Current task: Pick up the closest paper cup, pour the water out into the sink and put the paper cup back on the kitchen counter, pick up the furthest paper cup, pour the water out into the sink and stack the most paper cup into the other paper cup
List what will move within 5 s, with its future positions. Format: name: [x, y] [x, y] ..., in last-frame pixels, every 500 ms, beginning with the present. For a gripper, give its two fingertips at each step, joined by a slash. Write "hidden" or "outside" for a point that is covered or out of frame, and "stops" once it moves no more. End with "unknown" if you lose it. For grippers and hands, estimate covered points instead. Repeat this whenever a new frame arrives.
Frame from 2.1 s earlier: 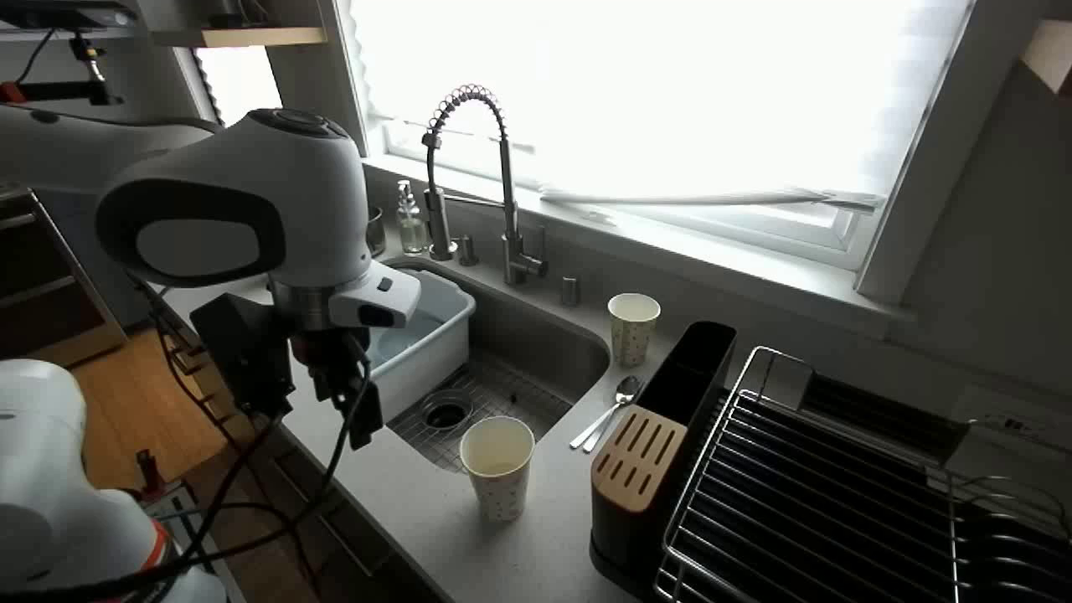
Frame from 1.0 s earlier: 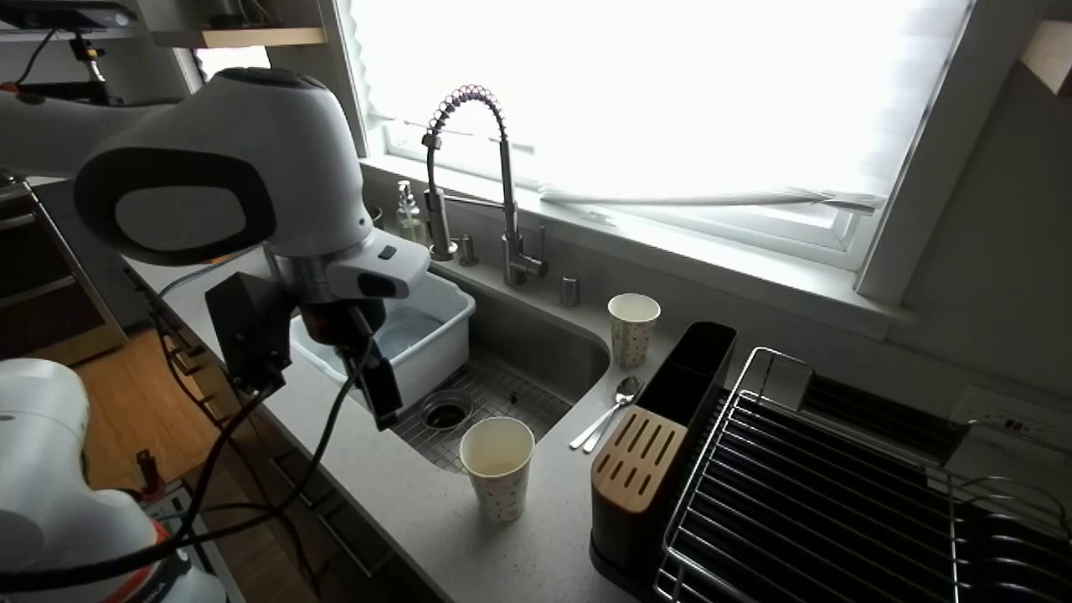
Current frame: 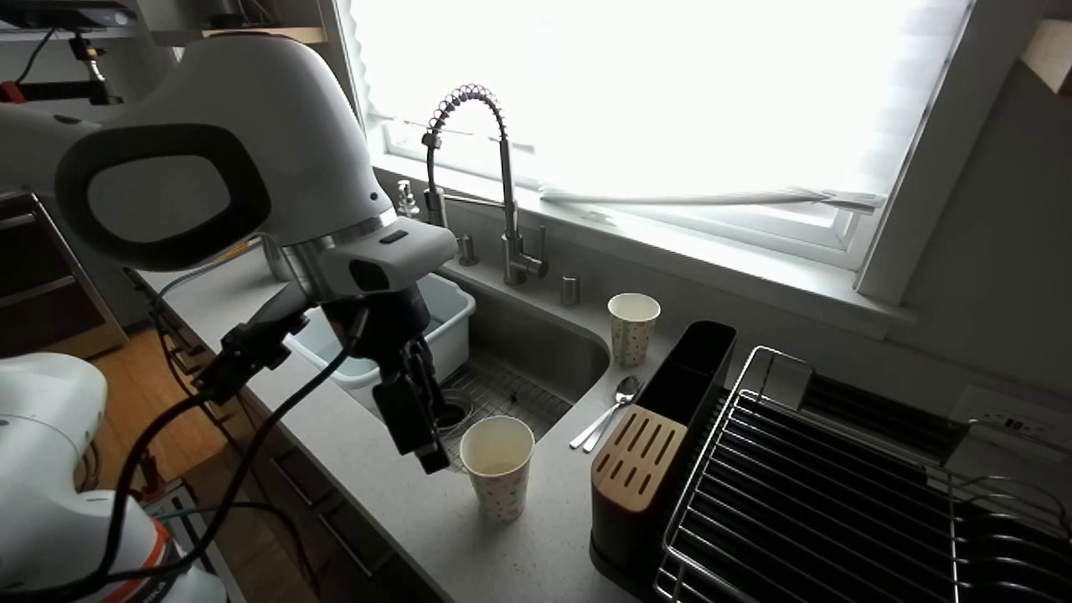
dotted paper cup: [498, 467] [498, 467] [498, 467] [498, 467] [498, 467] [498, 467] [498, 467] [496, 480] [499, 472] [510, 381] [536, 318]
gripper: [441, 467]/[437, 413] [442, 472]/[436, 417] [457, 489]/[447, 430] [470, 502]/[459, 441] [475, 512]/[466, 449] [485, 520]/[479, 453] [491, 523]/[488, 471] [490, 508]/[490, 497] [499, 481]/[499, 478] [511, 379]/[510, 378] [530, 307]/[529, 307]

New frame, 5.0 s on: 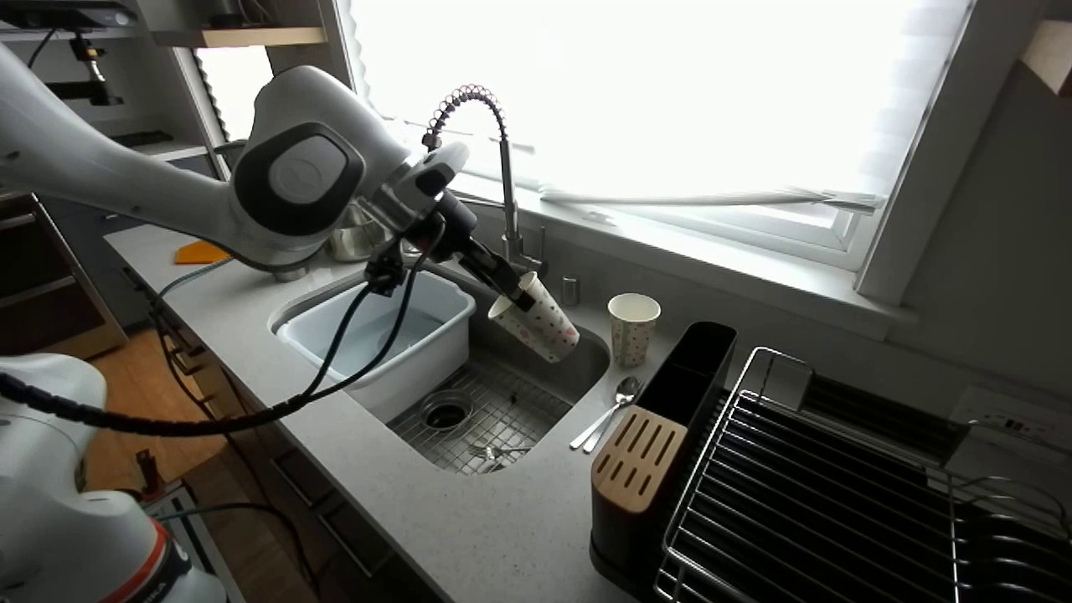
dotted paper cup: [536, 318] [545, 307] [548, 286] [546, 252] [553, 241] [561, 244] [560, 230] [560, 214] [566, 216] [577, 231] [581, 300]
gripper: [530, 307]/[529, 307] [534, 296]/[533, 296] [531, 277]/[530, 277] [522, 245]/[521, 245] [527, 237]/[527, 238] [536, 244]/[535, 244] [536, 228]/[536, 229] [531, 211]/[530, 211] [538, 219]/[537, 219] [547, 232]/[546, 232] [557, 296]/[556, 296]

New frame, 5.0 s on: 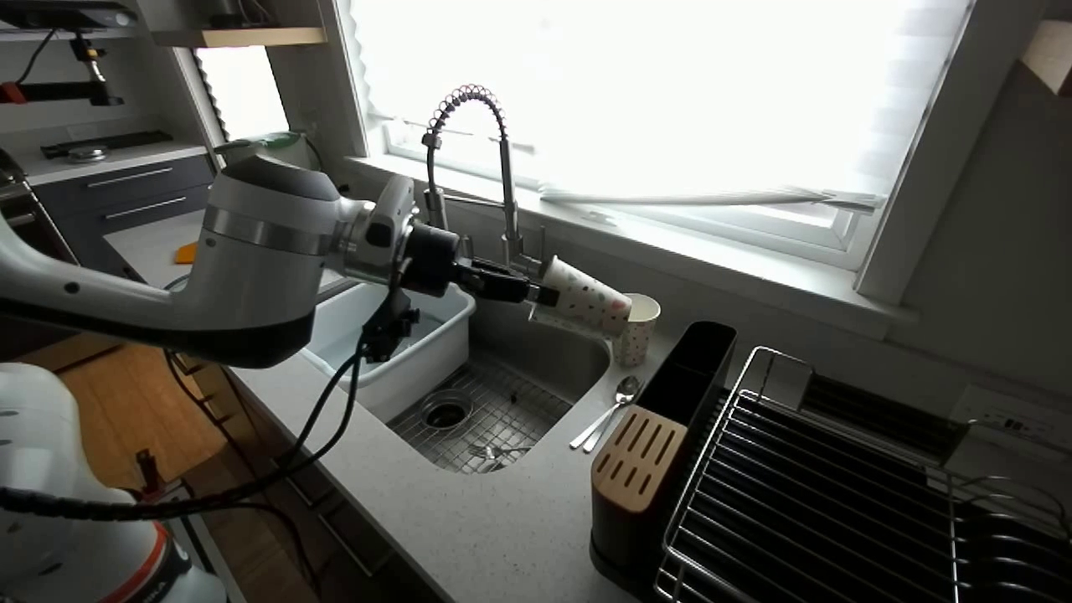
dotted paper cup: [581, 300] [573, 375] [520, 413] [510, 429] [518, 441] [527, 452] stops
gripper: [557, 296]/[556, 296] [559, 369]/[559, 367] [516, 407]/[516, 406] [502, 423]/[502, 421] [514, 448]/[514, 446] [525, 465]/[526, 460] [542, 467]/[542, 427] [587, 390]/[573, 339] [594, 361]/[576, 314] [592, 308]/[575, 264] [609, 305]/[591, 264]

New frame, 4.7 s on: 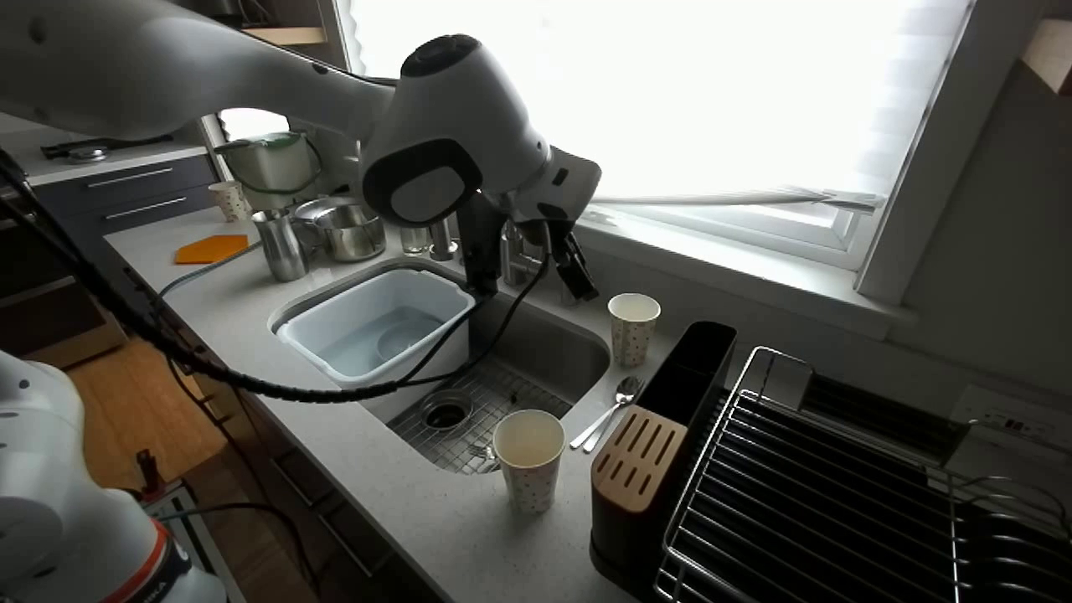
dotted paper cup: [632, 328] [632, 328] [632, 328] [632, 328] [632, 328] [630, 329] [628, 330] [614, 298] [569, 279] [523, 293] [505, 301]
gripper: [592, 297]/[575, 255] [623, 313]/[605, 272] [645, 332]/[626, 292] [651, 342]/[631, 302] [650, 346]/[631, 307] [644, 340]/[636, 323] [640, 331]/[639, 329] [631, 291]/[630, 290] [587, 272]/[585, 271] [539, 285]/[538, 284] [524, 288]/[522, 287]

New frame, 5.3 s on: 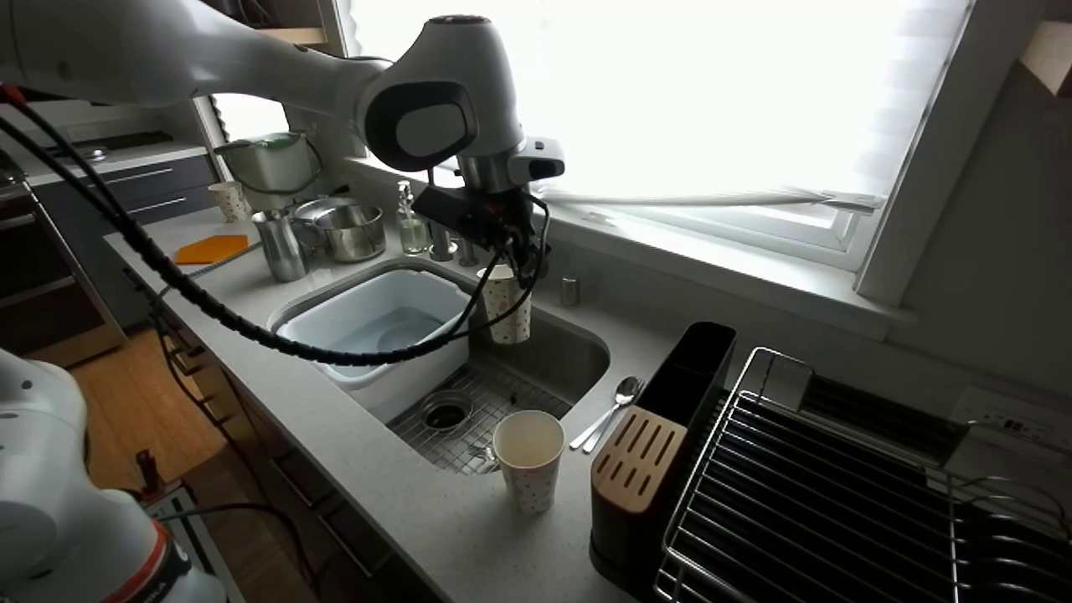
dotted paper cup: [507, 303] [520, 298] [543, 280] [554, 241] [561, 208] [560, 184] [562, 169] [571, 173] [575, 216] [578, 269] [567, 300]
gripper: [526, 287]/[524, 286] [534, 272]/[532, 272] [545, 248]/[544, 249] [548, 210]/[546, 211] [543, 176]/[542, 178] [536, 155]/[535, 157] [534, 141]/[534, 143] [543, 146]/[543, 148] [562, 178]/[561, 181] [577, 240]/[576, 241] [567, 273]/[566, 273]

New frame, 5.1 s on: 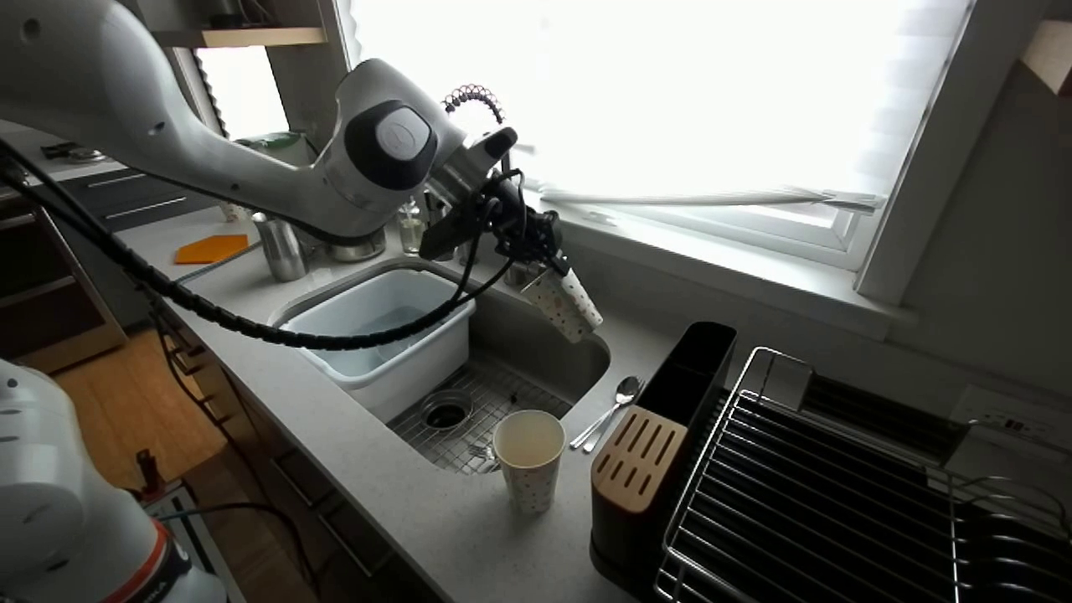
dotted paper cup: [565, 303] [549, 276] [538, 285] [528, 312] [518, 338] [505, 364] [523, 395] [529, 402] [531, 416] [530, 435] [529, 454]
gripper: [566, 272]/[564, 272] [562, 243]/[560, 243] [557, 263]/[555, 262] [556, 298]/[554, 297] [543, 327]/[541, 325] [530, 361]/[528, 358] [541, 395]/[540, 393] [547, 403]/[546, 400] [551, 404]/[550, 401] [557, 417]/[543, 383] [569, 408]/[541, 349]

